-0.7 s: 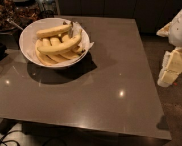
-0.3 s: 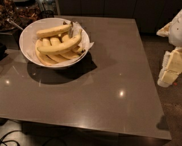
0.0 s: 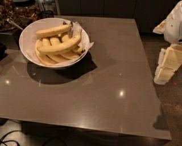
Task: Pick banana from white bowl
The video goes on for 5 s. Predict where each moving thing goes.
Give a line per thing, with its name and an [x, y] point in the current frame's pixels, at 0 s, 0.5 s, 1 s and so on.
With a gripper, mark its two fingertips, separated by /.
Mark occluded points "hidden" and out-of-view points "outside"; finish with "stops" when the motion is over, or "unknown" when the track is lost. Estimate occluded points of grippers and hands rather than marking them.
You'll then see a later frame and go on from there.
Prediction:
white robot gripper: [159, 82]/[154, 31] [133, 78]/[132, 28] [109, 73]/[109, 26] [91, 69]/[92, 24] [84, 66]/[84, 23] [77, 63]/[77, 22] [72, 60]/[71, 22] [69, 56]/[67, 23] [69, 55]/[67, 25] [68, 54]/[66, 27] [69, 56]/[65, 30]

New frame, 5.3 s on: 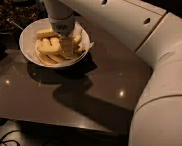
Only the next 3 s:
yellow banana with long stem: [62, 47] [62, 47] [62, 46] [66, 45] [69, 46] [69, 45] [70, 46]
white robot gripper: [69, 58]/[65, 32] [69, 54]/[66, 38] [69, 52]/[67, 42] [70, 52]/[68, 41] [71, 54]/[70, 41] [72, 54]/[72, 41] [73, 57]/[75, 42]

